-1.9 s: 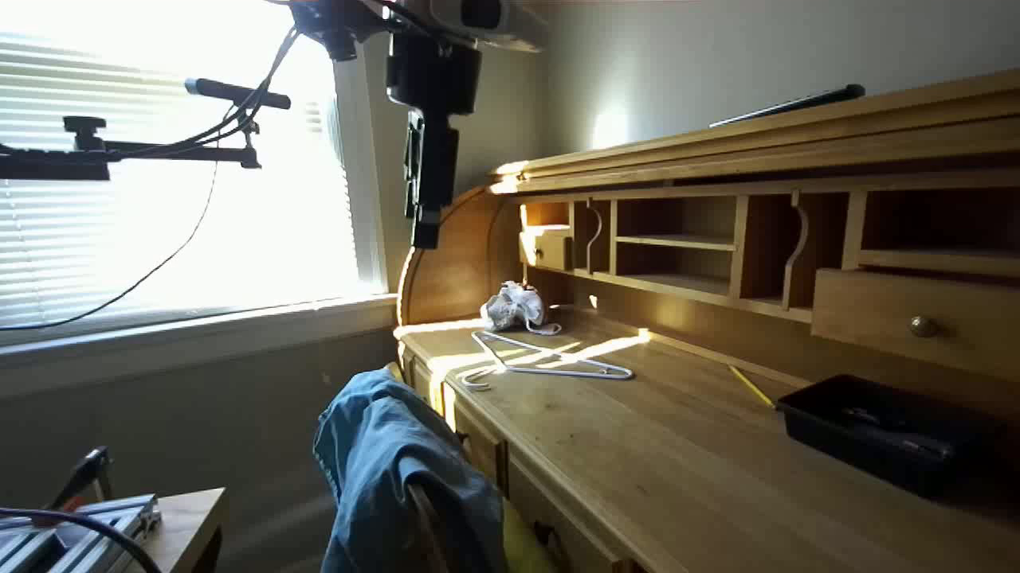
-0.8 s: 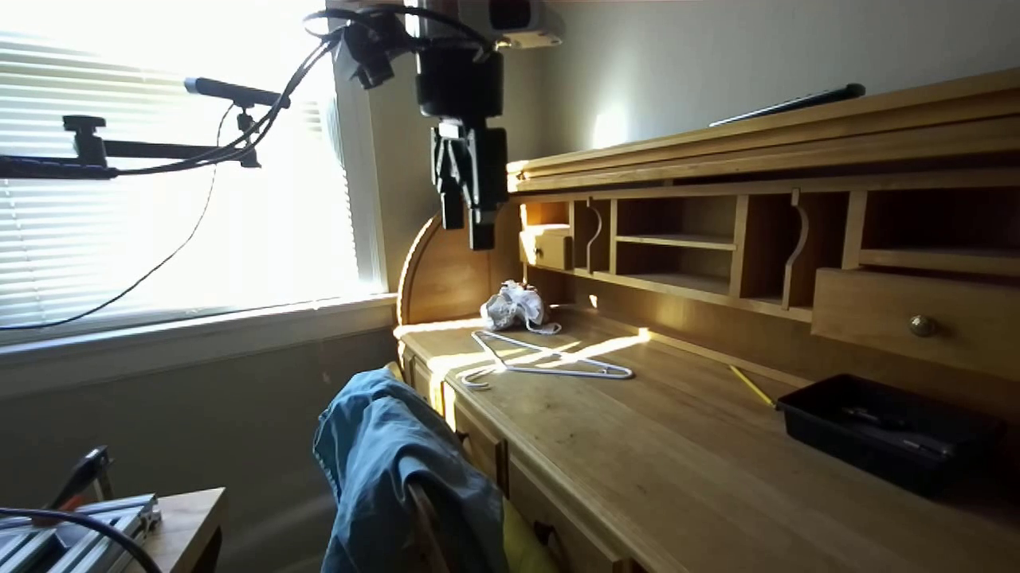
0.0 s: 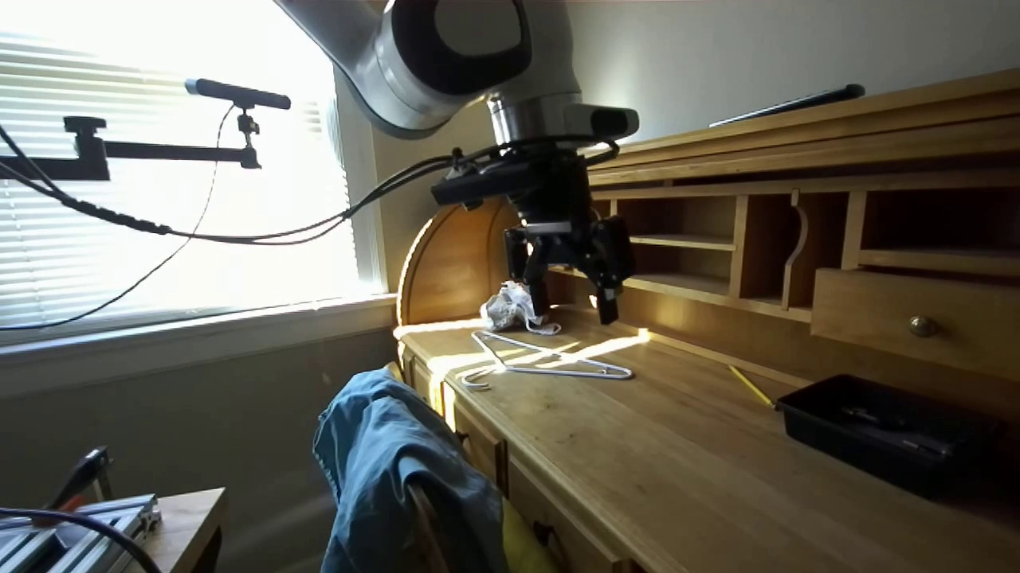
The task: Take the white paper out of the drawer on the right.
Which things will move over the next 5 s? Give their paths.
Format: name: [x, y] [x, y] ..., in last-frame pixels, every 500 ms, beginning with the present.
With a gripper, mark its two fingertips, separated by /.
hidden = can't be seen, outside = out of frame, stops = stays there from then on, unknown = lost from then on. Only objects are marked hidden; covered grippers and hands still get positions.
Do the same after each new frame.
gripper: [610, 321]/[548, 315] [616, 381]/[564, 360] [557, 530]/[549, 462] outside/[584, 549] outside outside outside outside outside outside outside

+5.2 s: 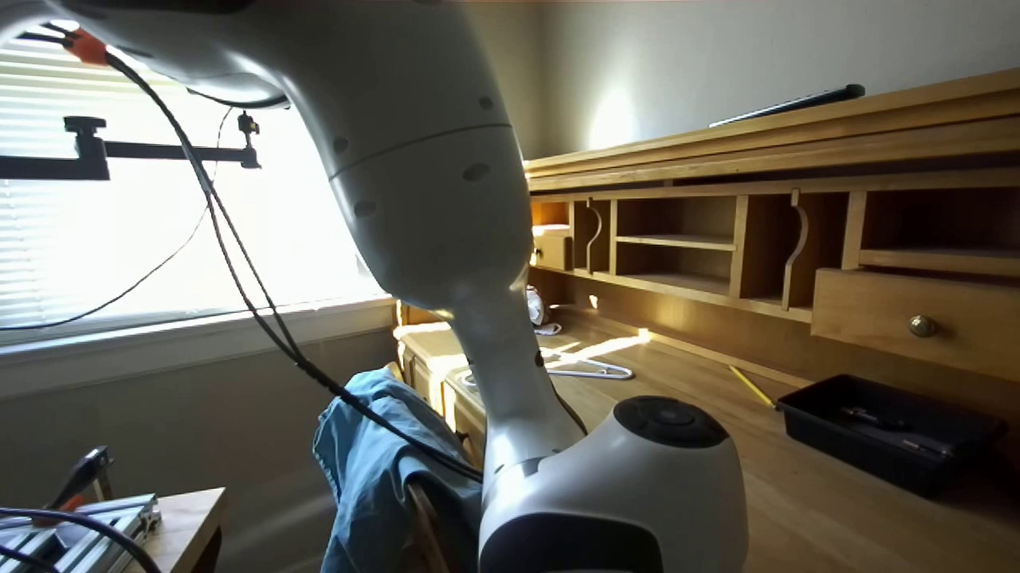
white paper sheet: hidden hidden hidden hidden hidden [702, 554] [754, 489] [701, 434] [691, 439] [708, 456] [741, 468]
gripper: outside outside outside outside outside [682, 560]/[687, 550] [680, 437]/[680, 431] [655, 387]/[652, 383] [643, 407]/[638, 404] [643, 399]/[609, 393] [641, 370]/[587, 369]

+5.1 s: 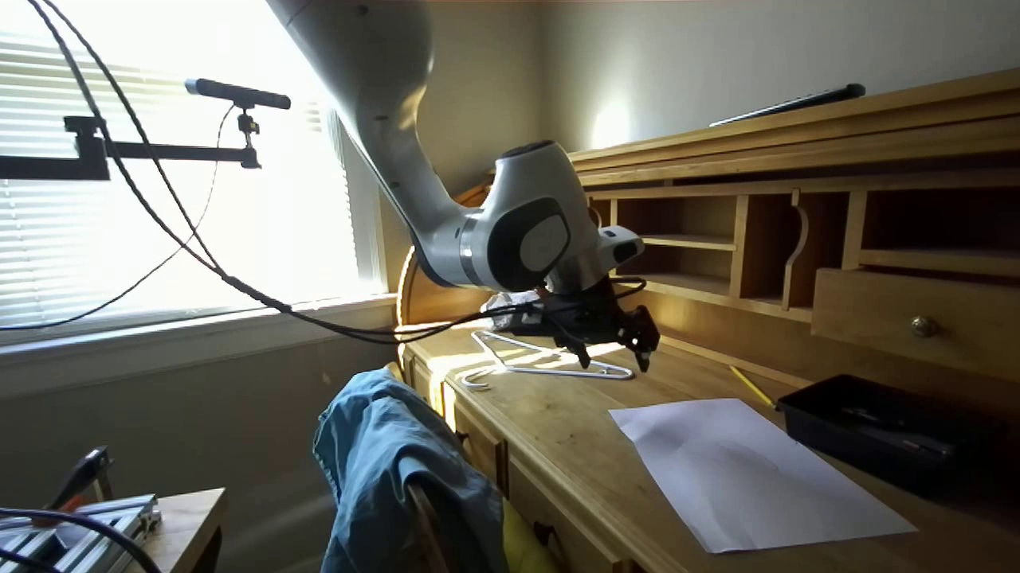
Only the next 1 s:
gripper: [643, 368]/[589, 365] [676, 358]/[623, 345] [652, 341]/[616, 322]

